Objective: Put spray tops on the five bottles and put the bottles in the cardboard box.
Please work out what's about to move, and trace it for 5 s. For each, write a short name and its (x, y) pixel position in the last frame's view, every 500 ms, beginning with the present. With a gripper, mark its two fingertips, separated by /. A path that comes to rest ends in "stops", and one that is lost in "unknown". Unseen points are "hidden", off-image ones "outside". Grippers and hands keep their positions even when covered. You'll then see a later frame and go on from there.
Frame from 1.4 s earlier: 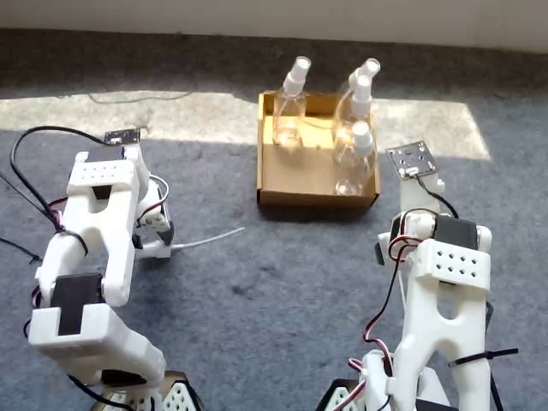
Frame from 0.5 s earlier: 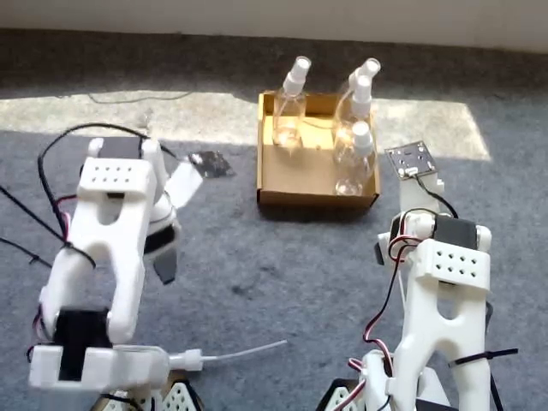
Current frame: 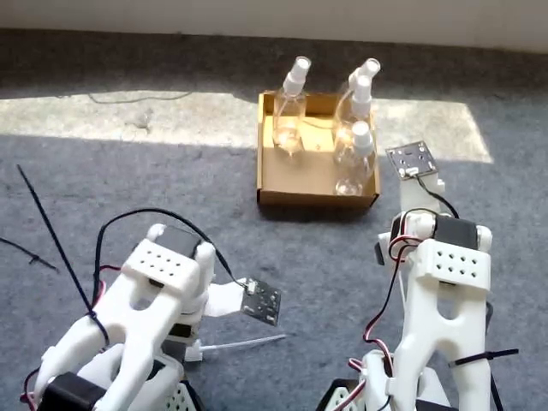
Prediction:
white spray top with tube: (216, 348) (216, 315) (216, 283) (216, 254) (218, 239) (214, 244) (214, 244) (214, 249) (219, 269) (223, 288) (209, 270)
left gripper: (168, 349)/(173, 364) (171, 318)/(175, 332) (173, 287)/(177, 300) (177, 259)/(181, 272) (186, 242)/(188, 256) (170, 237)/(176, 252) (166, 233)/(204, 235) (164, 256)/(204, 246) (169, 269)/(211, 263) (175, 282)/(218, 280) (184, 262)/(211, 264)

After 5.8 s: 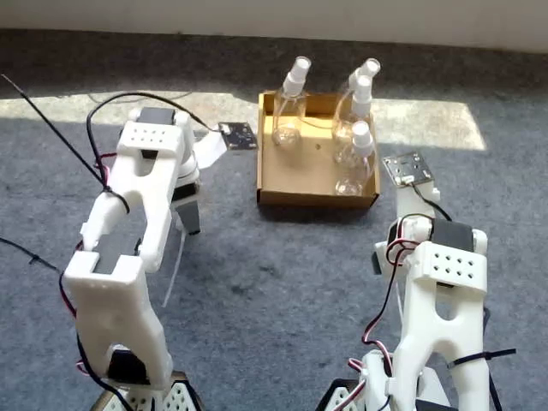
white spray top with tube: (181, 243) (192, 255) (192, 255) (193, 254) (199, 250) (199, 250) (192, 255) (185, 260) (183, 262) (181, 252) (187, 216)
clear plastic bottle: (411, 294) (411, 294) (410, 294) (404, 295) (398, 294) (389, 289) (376, 281) (362, 274) (357, 271) (357, 271) (344, 266)
left gripper: (178, 226)/(193, 235) (181, 237)/(198, 245) (159, 230)/(190, 230) (163, 235)/(201, 232) (184, 239)/(213, 238) (189, 240)/(212, 241) (185, 244)/(207, 247) (181, 247)/(202, 252) (179, 247)/(200, 253) (178, 237)/(199, 244) (182, 199)/(206, 207)
right gripper: (379, 273)/(429, 276) (379, 273)/(429, 276) (379, 273)/(427, 276) (371, 271)/(417, 273) (367, 268)/(408, 268) (361, 268)/(397, 264) (349, 269)/(383, 259) (336, 269)/(370, 255) (331, 270)/(364, 253) (331, 270)/(364, 253) (318, 262)/(350, 245)

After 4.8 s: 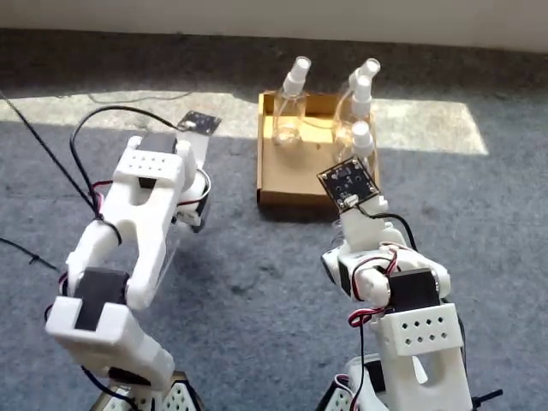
white spray top with tube: (177, 238) (201, 183) (224, 129) (253, 116) (278, 149) (292, 183) (300, 195) (305, 197) (304, 203) (303, 205) (318, 170)
clear plastic bottle: (357, 271) (324, 257) (290, 242) (278, 238) (281, 239) (295, 234) (302, 231) (302, 230) (302, 231) (301, 231) (314, 196)
left gripper: (175, 224)/(196, 232) (194, 162)/(221, 170) (213, 99)/(246, 108) (239, 82)/(276, 91) (268, 116)/(301, 125) (284, 157)/(315, 166) (275, 159)/(307, 169) (257, 138)/(290, 150) (267, 139)/(300, 153) (250, 135)/(282, 149) (199, 160)/(224, 167)
right gripper: (331, 270)/(364, 253) (297, 249)/(328, 231) (264, 229)/(292, 209) (251, 223)/(278, 202) (256, 225)/(285, 202) (270, 215)/(304, 198) (277, 209)/(314, 195) (277, 208)/(314, 195) (277, 208)/(314, 195) (277, 208)/(313, 196) (289, 168)/(333, 160)

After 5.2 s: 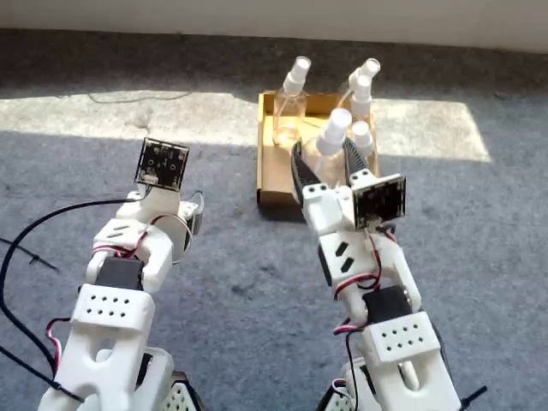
white spray top with tube: (329, 148) (290, 106) (289, 121) (292, 124) (292, 124) (290, 125) (290, 128) (296, 136) stops
clear plastic bottle: (322, 173) (288, 133) (285, 145) (287, 148) (287, 149) (287, 150) (288, 152) (291, 158) stops
left gripper: (182, 188)/(201, 192) (155, 178)/(173, 176) (158, 180)/(176, 179) (159, 180)/(177, 179) (159, 180)/(177, 179) (159, 180)/(177, 179) (159, 180)/(177, 179) (159, 180)/(177, 179) (159, 180)/(177, 179) (159, 180)/(177, 179) (164, 182)/(182, 182)
right gripper: (298, 141)/(347, 137) (264, 109)/(304, 94) (264, 122)/(301, 116) (270, 126)/(303, 120) (270, 126)/(303, 120) (268, 126)/(303, 117) (267, 126)/(305, 115) (270, 123)/(314, 109) (271, 107)/(320, 94) (279, 59)/(338, 43) (300, 111)/(332, 102)

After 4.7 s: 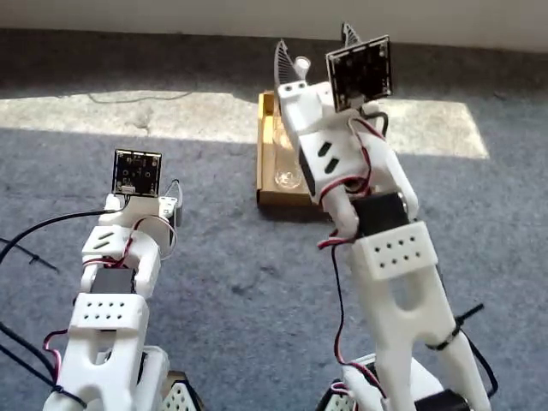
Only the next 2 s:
left gripper: (159, 180)/(177, 179) (167, 184)/(185, 184) (102, 184)/(134, 180) (119, 222)/(137, 220) (140, 289)/(155, 287)
right gripper: (282, 39)/(345, 23) (312, 158)/(324, 155) (356, 197)/(367, 197) (394, 223)/(403, 223) (376, 283)/(388, 283)

